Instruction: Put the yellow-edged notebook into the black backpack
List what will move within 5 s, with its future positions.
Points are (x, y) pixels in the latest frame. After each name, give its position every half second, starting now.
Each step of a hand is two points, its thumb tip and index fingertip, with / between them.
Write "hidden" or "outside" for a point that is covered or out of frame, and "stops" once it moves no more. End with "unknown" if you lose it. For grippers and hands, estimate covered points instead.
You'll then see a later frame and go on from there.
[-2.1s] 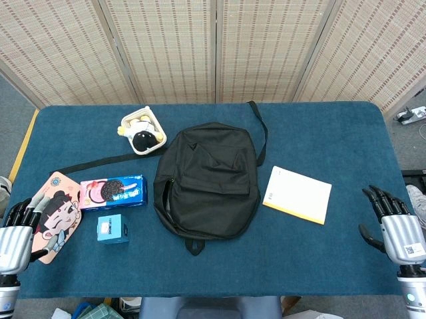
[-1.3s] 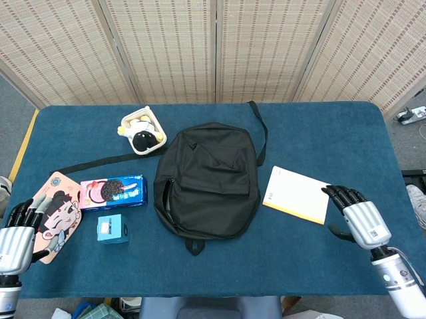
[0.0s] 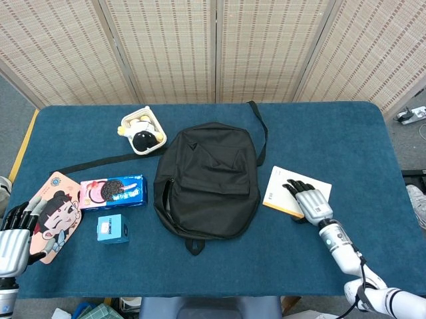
yellow-edged white notebook: (298, 195) (298, 195) (298, 186) (301, 175) (307, 167) (311, 164) (313, 163) (313, 162) (305, 167) (297, 171) (303, 165)
left robot hand: (54, 239)/(46, 200) (55, 239)/(48, 201) (55, 239)/(48, 201) (56, 238)/(49, 200) (58, 242)/(51, 198) (59, 243)/(52, 197) (57, 233)/(51, 192) (56, 224)/(49, 187) (54, 224)/(47, 187) (57, 223)/(53, 184) (89, 221)/(97, 186)
right robot hand: (292, 217)/(282, 185) (290, 216)/(282, 186) (293, 207)/(285, 182) (298, 190)/(290, 169) (306, 179)/(302, 168) (311, 174)/(309, 164) (315, 174)/(316, 164) (315, 175)/(318, 164) (306, 182)/(306, 167) (300, 188)/(298, 169) (307, 182)/(304, 163)

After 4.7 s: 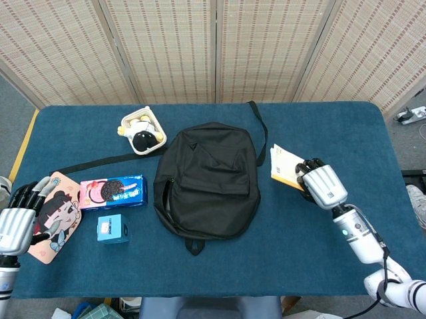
yellow-edged white notebook: (296, 171) (308, 161) (310, 159) (310, 159) (313, 160) (313, 161) (313, 161) (311, 162) (294, 176) (258, 206) (235, 223)
left robot hand: (59, 221)/(57, 182) (110, 221)/(123, 189) (154, 225)/(172, 198) (174, 225)/(196, 199) (178, 226)/(201, 199) (182, 221)/(198, 199) (185, 215)/(194, 200) (187, 207)/(189, 198) (189, 193)/(189, 185) (192, 177)/(190, 169) (193, 167)/(189, 160)
right robot hand: (300, 188)/(297, 169) (311, 178)/(309, 159) (314, 177)/(312, 158) (314, 177)/(311, 158) (316, 177)/(314, 159) (316, 178)/(314, 159) (316, 178)/(314, 159) (314, 180)/(312, 161) (300, 195)/(293, 176) (274, 225)/(261, 205) (252, 238)/(238, 220)

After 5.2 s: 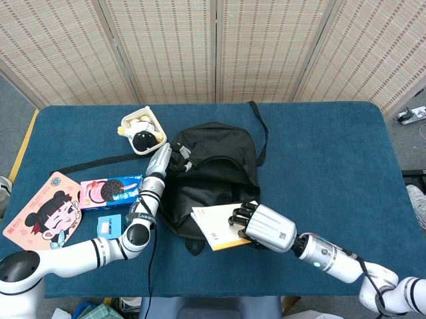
yellow-edged white notebook: (228, 225) (214, 215) (217, 204) (220, 196) (220, 194) (220, 193) (221, 194) hidden hidden hidden hidden
left robot hand: (192, 164)/(188, 158) (192, 166)/(189, 159) (191, 167)/(188, 160) (190, 167)/(187, 161) (187, 167)/(184, 161) (185, 167)/(182, 161) (183, 174)/(182, 167) (183, 188)/(183, 162) (158, 192)/(159, 157) (107, 198)/(105, 166) (77, 213)/(71, 181)
right robot hand: (244, 238)/(230, 222) (223, 226)/(210, 211) (219, 212)/(208, 199) (217, 205)/(207, 192) (217, 202)/(207, 187) (215, 203)/(199, 184) (219, 212)/(202, 198) (257, 226)/(233, 200) (294, 225)/(273, 192) (330, 219)/(320, 188) (351, 220)/(347, 193)

